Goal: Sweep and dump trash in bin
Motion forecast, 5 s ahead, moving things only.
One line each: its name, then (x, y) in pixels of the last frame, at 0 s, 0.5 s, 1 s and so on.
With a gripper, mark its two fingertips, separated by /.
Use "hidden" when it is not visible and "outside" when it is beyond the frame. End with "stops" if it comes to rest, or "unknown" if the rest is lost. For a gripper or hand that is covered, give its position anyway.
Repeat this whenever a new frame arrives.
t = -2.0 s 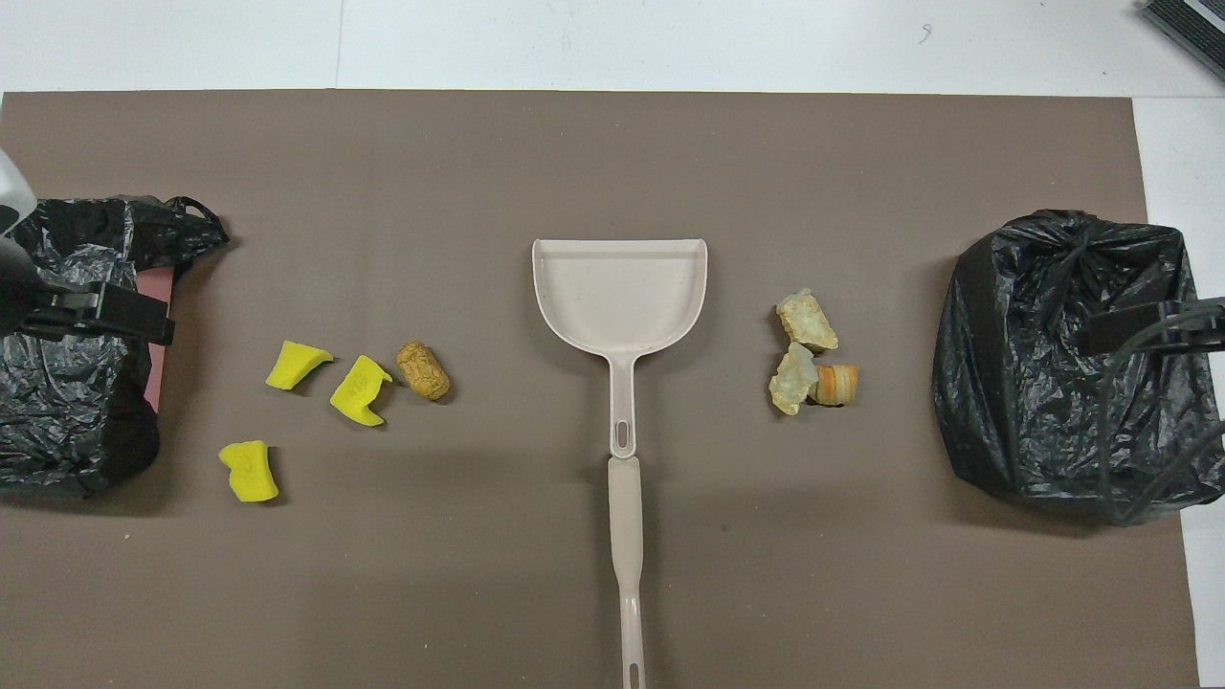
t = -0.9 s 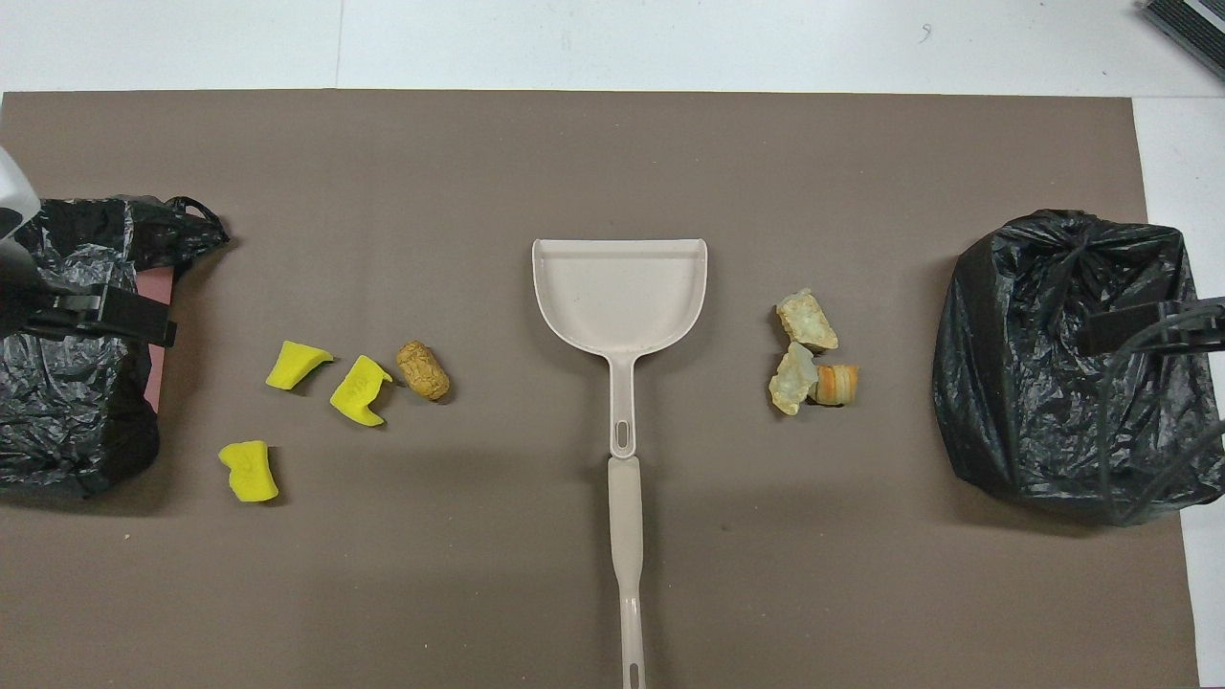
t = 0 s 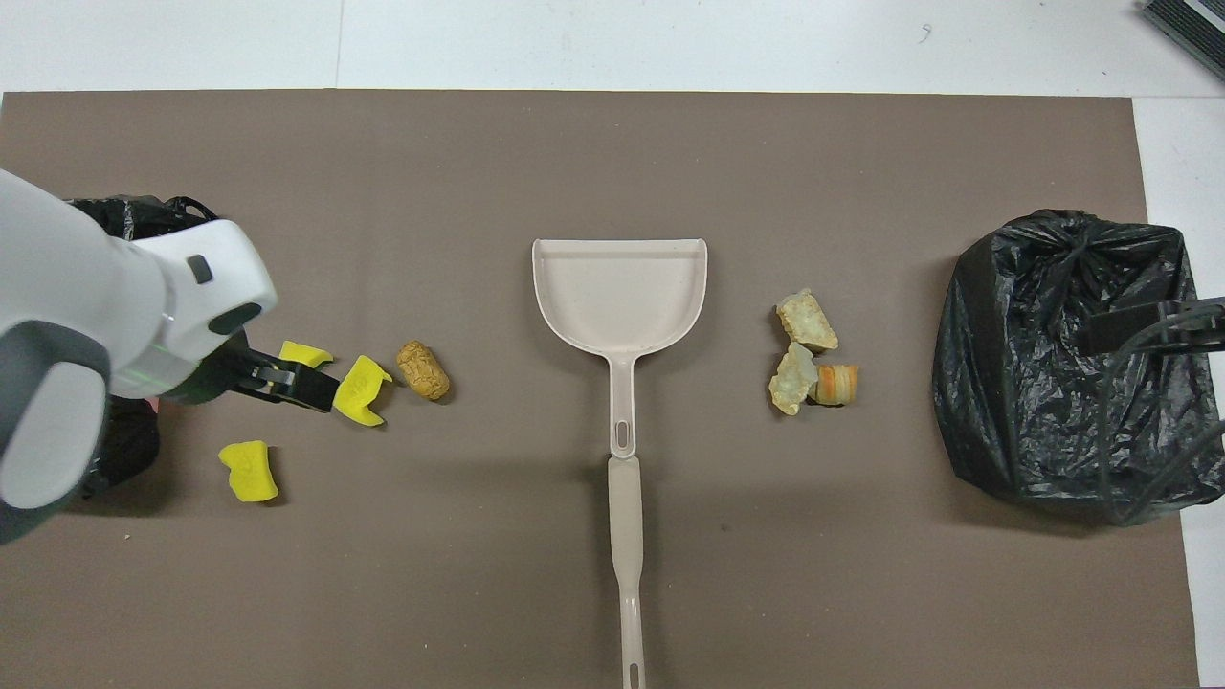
beige hand brush: (628, 570) (628, 570) (628, 570) (628, 570) (628, 570) (631, 570) (581, 562) (388, 525) (276, 527) (236, 551) (290, 488)
yellow sponge piece: (249, 471) hidden (249, 471) (249, 471) (249, 471) (249, 471) (249, 471) hidden hidden (256, 463) (307, 412)
robot's left gripper: (323, 398)/(235, 378) (472, 465)/(390, 450) (604, 556)/(528, 542) (671, 614)/(599, 599) (665, 612)/(615, 603) (630, 608)/(609, 606) (542, 580)/(520, 582) (407, 545)/(385, 555) (279, 564)/(256, 578) (257, 574)/(234, 586) (318, 511)/(298, 519)
robot's right gripper: (1193, 339)/(1086, 342) (1193, 339)/(1086, 342) (1193, 339)/(1086, 342) (1193, 339)/(1086, 342) (1193, 339)/(1086, 342) (1193, 339)/(1086, 342) (1164, 338)/(1057, 346) (946, 359)/(850, 371) (701, 384)/(624, 385) (659, 399)/(588, 399) (640, 404)/(595, 405)

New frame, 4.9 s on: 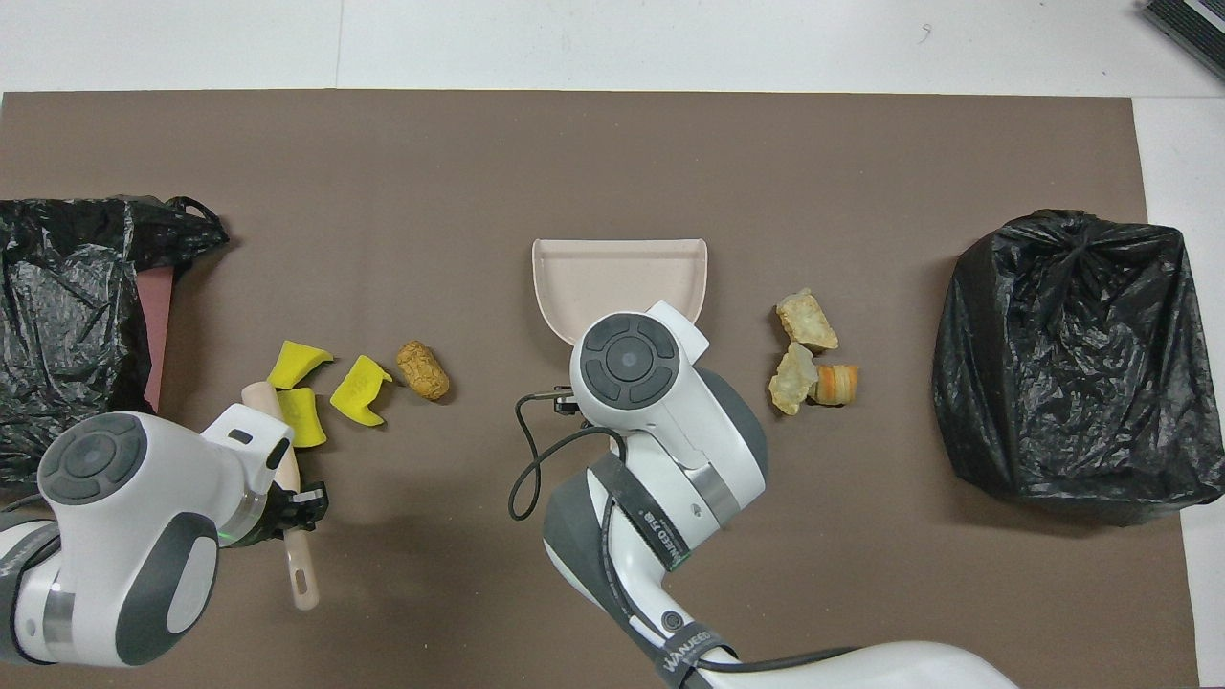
beige dustpan: (620, 316) (620, 310) (644, 286) (627, 325) (585, 360) (557, 383) (567, 380) (570, 379) (643, 325) (810, 276) (1096, 287)
beige hand brush: (283, 494) (332, 452) (320, 448) (239, 406) (275, 395) (329, 391) (475, 433) (493, 426) (459, 430) (464, 468) (547, 544)
small yellow sponge piece: (297, 364) (351, 313) (352, 312) (352, 312) (354, 311) (380, 312) (519, 343) (557, 348) (636, 288) (801, 236) (1069, 252)
yellow sponge piece: (360, 390) (401, 362) (402, 362) (402, 362) (402, 362) (418, 365) (546, 397) (578, 399) (651, 346) (817, 302) (1099, 322)
yellow sponge piece: (299, 417) (359, 380) (360, 379) (340, 370) (345, 371) (373, 372) (511, 411) (539, 410) (598, 357) (752, 314) (1036, 334)
brown oval nugget: (423, 371) (438, 358) (438, 358) (438, 358) (438, 358) (452, 359) (553, 357) (589, 352) (677, 298) (852, 250) (1128, 262)
robot's left gripper: (308, 518)/(287, 526) (353, 479)/(332, 484) (279, 446)/(256, 451) (250, 442)/(228, 445) (295, 425)/(275, 427) (385, 431)/(366, 431) (513, 471)/(495, 471) (504, 457)/(484, 458) (420, 442)/(400, 447) (504, 512)/(483, 517) (565, 578)/(544, 581)
robot's right gripper: (644, 403)/(591, 405) (637, 398)/(613, 399) (743, 365)/(721, 379) (729, 364)/(722, 388) (670, 389)/(664, 413) (665, 396)/(658, 419) (669, 398)/(662, 421) (670, 398)/(663, 421) (755, 347)/(743, 371) (982, 315)/(968, 343) outside

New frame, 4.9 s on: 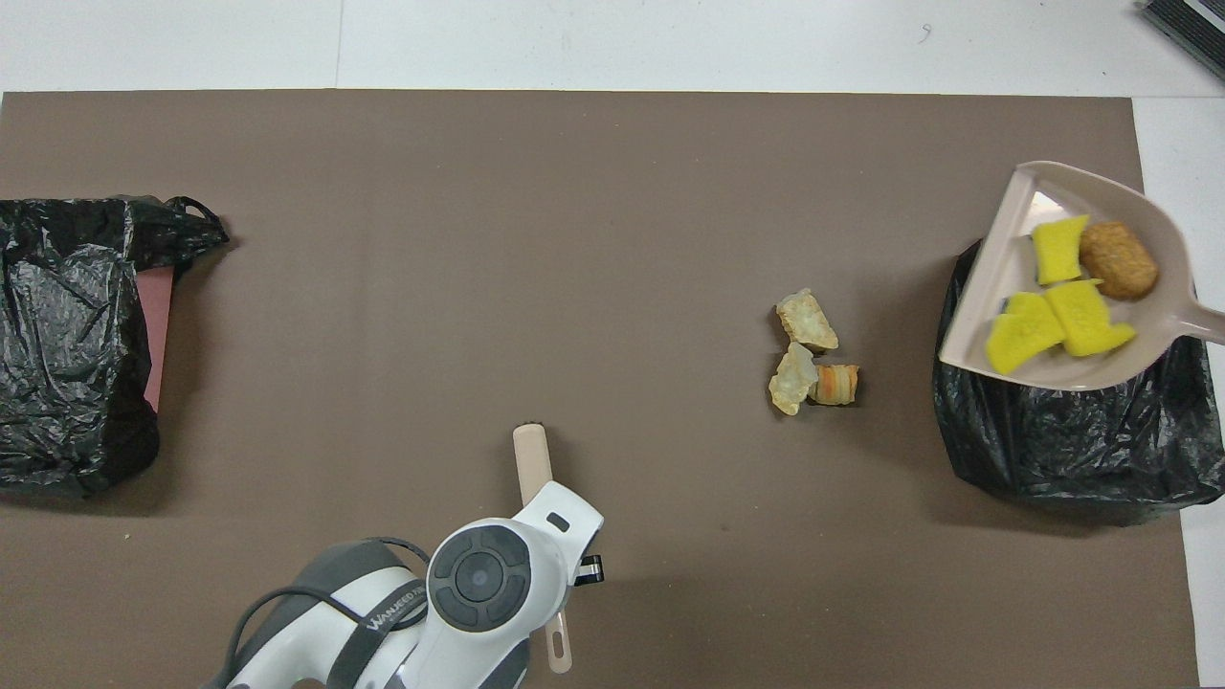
beige dustpan: (1085, 285) (1163, 302) (1161, 350) (1170, 383) (1187, 389) (1138, 395) (976, 384) (795, 312) (683, 248) (632, 244) (571, 246)
beige hand brush: (545, 544) (557, 549) (568, 549) stops
small yellow sponge piece: (1059, 249) (1138, 270) (1080, 314) (1044, 348) (1046, 361) (1047, 362) hidden hidden (1055, 371) stops
yellow sponge piece: (1087, 320) (1176, 335) (1130, 366) (1101, 396) (1100, 420) (1099, 431) hidden hidden (1114, 411) stops
yellow sponge piece: (1024, 331) (1114, 352) (1093, 408) (1082, 443) (1085, 443) (1083, 442) hidden hidden (1083, 442) stops
brown oval nugget: (1118, 260) (1197, 272) (1124, 304) (1072, 328) (1064, 336) (1066, 337) hidden hidden (1091, 329) stops
robot's left gripper: (560, 572)/(540, 575) (580, 576)/(560, 580) (603, 547)/(537, 563) (536, 454)/(463, 472) (433, 384)/(357, 400) (287, 361)/(203, 364) (161, 335)/(60, 338) (138, 328)/(32, 330) (134, 330)/(28, 332) (141, 337)/(35, 339) (152, 339)/(47, 339)
robot's right gripper: outside outside outside outside outside outside (1138, 420)/(1125, 453) (890, 404)/(863, 423) (692, 339)/(665, 344) (575, 341)/(551, 343) (562, 345)/(537, 347)

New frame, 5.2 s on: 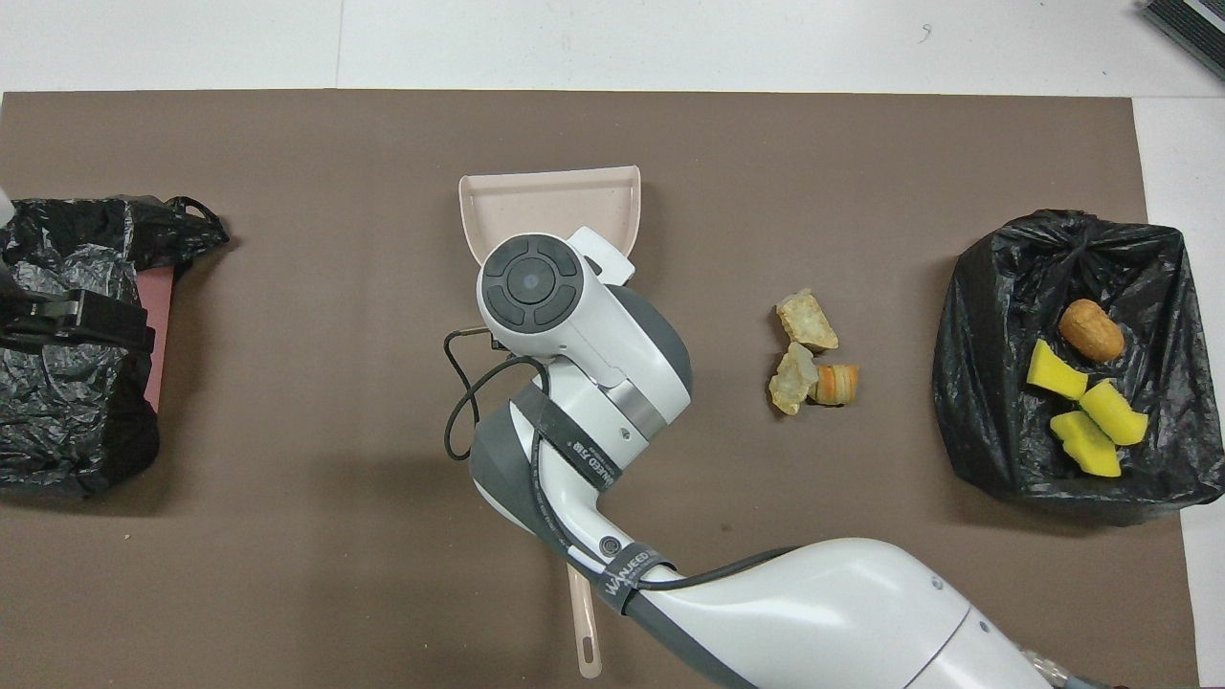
beige dustpan: (553, 247) (545, 261) (542, 268) (542, 268) (542, 268) (541, 268) (536, 266) (528, 265) (490, 330) (529, 377) (561, 407)
beige hand brush: (574, 549) (574, 549) (574, 549) (574, 549) (574, 549) (574, 549) (576, 549) (592, 541) (842, 416) (862, 423) (803, 446)
pale bread chunk: (806, 320) (806, 320) (806, 320) (806, 320) (806, 320) (806, 320) (806, 320) (806, 320) (806, 320) (806, 320) (780, 318)
torn croissant piece: (792, 379) (792, 379) (792, 379) (792, 379) (792, 379) (792, 379) (792, 379) (792, 379) (792, 379) (791, 379) (726, 374)
orange striped croissant piece: (833, 385) (833, 385) (833, 385) (833, 385) (833, 385) (833, 385) (833, 385) (833, 385) (832, 385) (830, 385) (756, 405)
robot's left gripper: (168, 336)/(64, 335) (249, 304)/(153, 295) (408, 288)/(323, 285) (528, 298)/(453, 300) (572, 332)/(501, 334) (556, 347)/(533, 348) (515, 332)/(491, 329) (424, 348)/(404, 333) (393, 406)/(382, 385) (441, 434)/(433, 411) (474, 458)/(468, 435)
robot's right gripper: (561, 354)/(534, 356) (595, 365)/(522, 372) (615, 487)/(531, 502) (620, 588)/(545, 608) (617, 597)/(546, 615) (597, 600)/(567, 608) (614, 593)/(593, 598) (754, 517)/(731, 517) (916, 453)/(893, 456) (897, 469)/(876, 474) (789, 506)/(769, 511)

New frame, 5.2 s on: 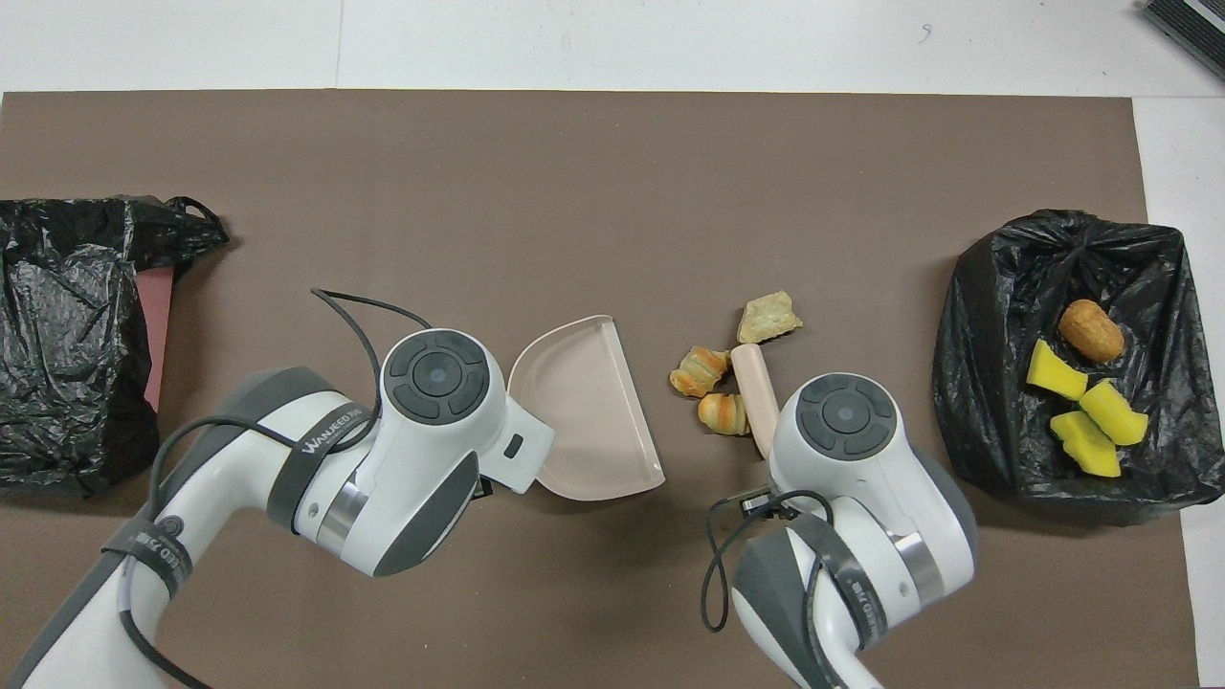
beige dustpan: (570, 413) (587, 421) (588, 421) (588, 421) (588, 421) (582, 419) (542, 394) (483, 349) (359, 318) (214, 293) (50, 344)
beige hand brush: (775, 455) (658, 472) (739, 410) (823, 346) (761, 384) (691, 441) (740, 457) (679, 523) (650, 550) (639, 565) (639, 565)
pale bread chunk: (769, 318) (768, 323) (768, 323) (768, 323) (696, 359) (617, 395) (569, 373) (511, 330) (392, 299) (252, 274) (73, 323)
torn croissant piece: (699, 371) (591, 396) (590, 396) (590, 396) (590, 396) (565, 401) (523, 376) (465, 332) (346, 301) (206, 276) (23, 321)
orange striped croissant piece: (725, 413) (594, 445) (591, 446) (591, 446) (591, 446) (583, 455) (536, 430) (480, 390) (363, 363) (225, 343) (39, 388)
robot's left gripper: (478, 461)/(473, 438) (489, 459)/(484, 436) (489, 458)/(484, 435) (489, 459)/(484, 436) (491, 463)/(485, 440) (489, 460)/(484, 437) (437, 426)/(433, 403) (344, 372)/(341, 347) (233, 339)/(231, 313) (87, 340)/(85, 313) outside
robot's right gripper: (755, 518)/(736, 522) (678, 531)/(659, 535) (853, 429)/(832, 436) (866, 377)/(847, 385) (745, 460)/(728, 468) (711, 504)/(692, 510) (766, 534)/(742, 535) (671, 612)/(648, 613) (653, 629)/(632, 631) (658, 617)/(624, 621) (675, 553)/(601, 553)

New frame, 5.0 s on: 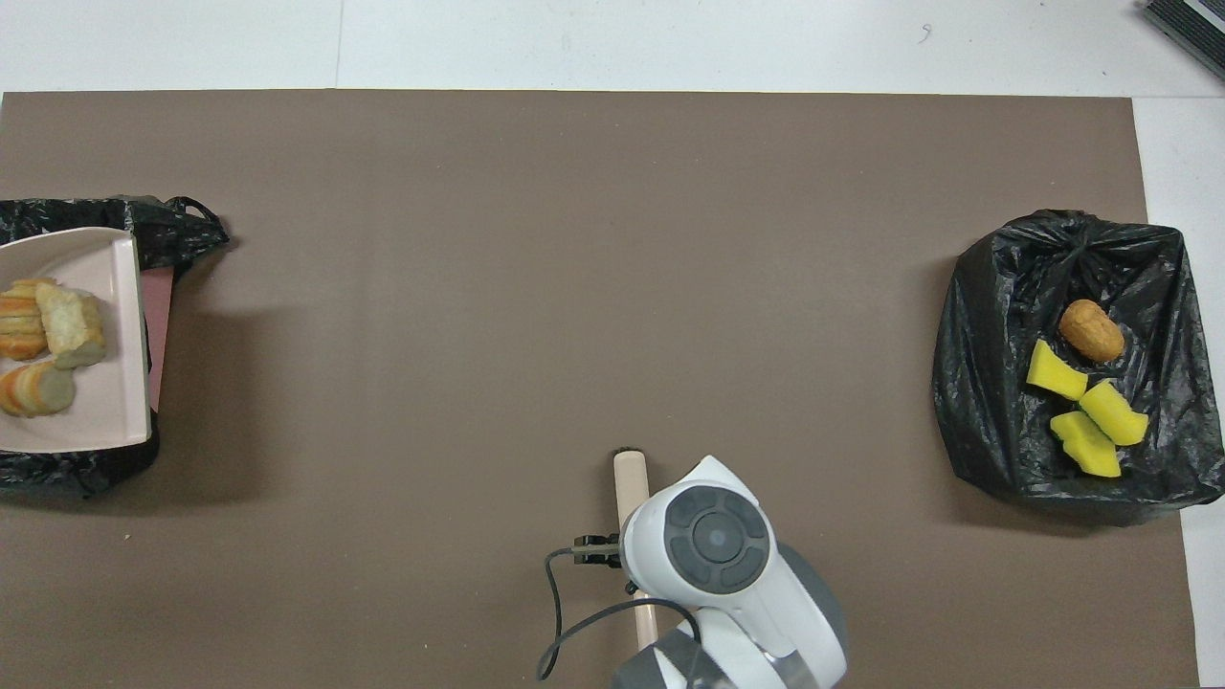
beige dustpan: (48, 344) (29, 342) (8, 324) hidden hidden hidden (113, 281) (303, 274) (429, 291) (525, 299) (561, 297)
pale bread chunk: (71, 323) (46, 320) (13, 307) (64, 301) (69, 304) (69, 304) hidden hidden hidden (69, 304) (69, 304)
robot's left gripper: outside outside outside outside outside outside (46, 341)/(24, 317) (230, 373)/(202, 359) (397, 394)/(368, 387) (535, 391)/(508, 387) (588, 356)/(563, 356)
robot's right gripper: (676, 551)/(601, 551) (770, 473)/(688, 461) (976, 357)/(886, 340) (1176, 333)/(1071, 324) (1219, 355)/(1108, 345) (1223, 358)/(1112, 349) stops

